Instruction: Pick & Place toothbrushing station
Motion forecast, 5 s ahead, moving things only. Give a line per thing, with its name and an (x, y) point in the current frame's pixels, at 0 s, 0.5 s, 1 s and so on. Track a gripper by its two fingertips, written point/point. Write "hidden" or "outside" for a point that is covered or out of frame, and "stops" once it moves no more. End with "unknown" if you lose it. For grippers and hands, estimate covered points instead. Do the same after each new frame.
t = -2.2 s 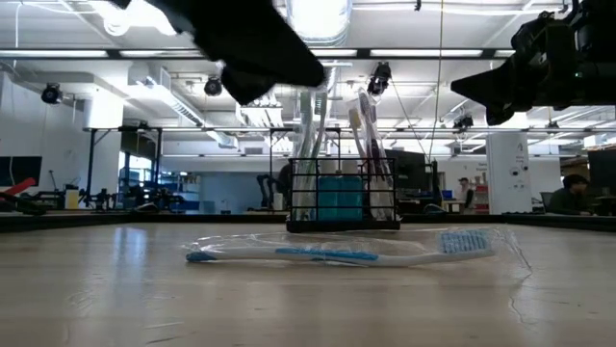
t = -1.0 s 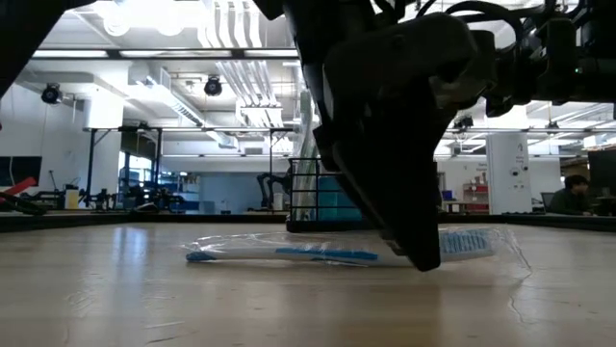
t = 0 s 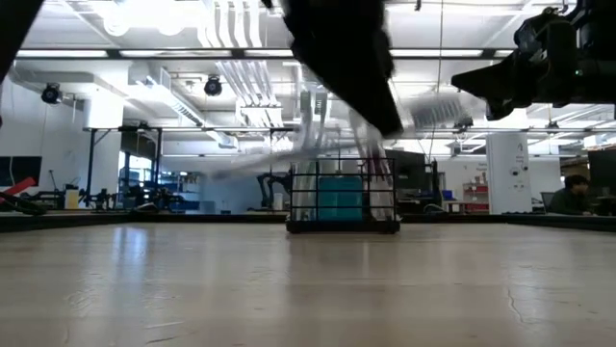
blue and white toothbrush in clear wrapper: (344, 143) (209, 54) (183, 71) (157, 88) (136, 102) (147, 78) (201, 48) (255, 73) (301, 93) (309, 113) (308, 134)
robot's left gripper: (382, 133)/(382, 133) (250, 11)/(250, 11) (166, 44)/(166, 44) (148, 58)/(148, 58) (147, 73)/(147, 73) (160, 50)/(160, 50) (209, 29)/(209, 29) (257, 26)/(257, 26) (301, 54)/(301, 54) (311, 77)/(311, 77) (317, 107)/(317, 107)

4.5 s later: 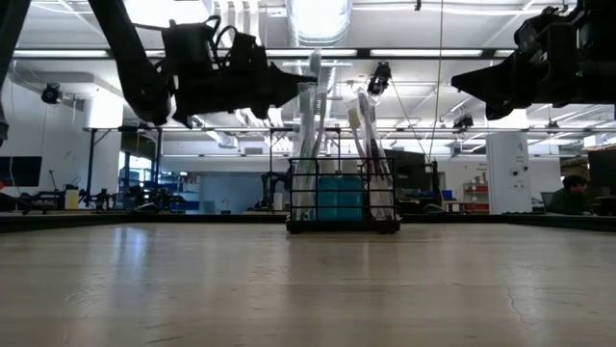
blue and white toothbrush in clear wrapper: (309, 113) (308, 134) (308, 156) stops
robot's left gripper: (311, 77)/(311, 77) (317, 107)/(317, 107) (315, 121)/(315, 121) (308, 133)/(308, 133) (307, 136)/(307, 136) (305, 120)/(306, 116) (270, 79)/(266, 71) (199, 49)/(199, 49) (168, 71)/(168, 71) (152, 86)/(152, 86) (150, 92)/(150, 92)
robot's right gripper: (451, 81)/(451, 81) (451, 81)/(451, 81) (451, 81)/(451, 81) (451, 81)/(451, 81) (451, 81)/(451, 81) (451, 81)/(451, 81) (451, 85)/(451, 85) (451, 85)/(451, 85) (452, 78)/(452, 78) (458, 71)/(458, 71) (458, 71)/(458, 71)

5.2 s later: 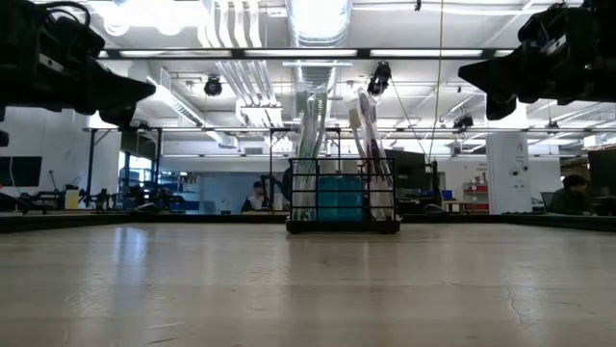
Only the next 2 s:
robot's left gripper: (150, 99)/(150, 99) (154, 113)/(154, 113) (155, 108)/(154, 108) stops
robot's right gripper: (458, 71)/(458, 71) (454, 81)/(454, 81) stops

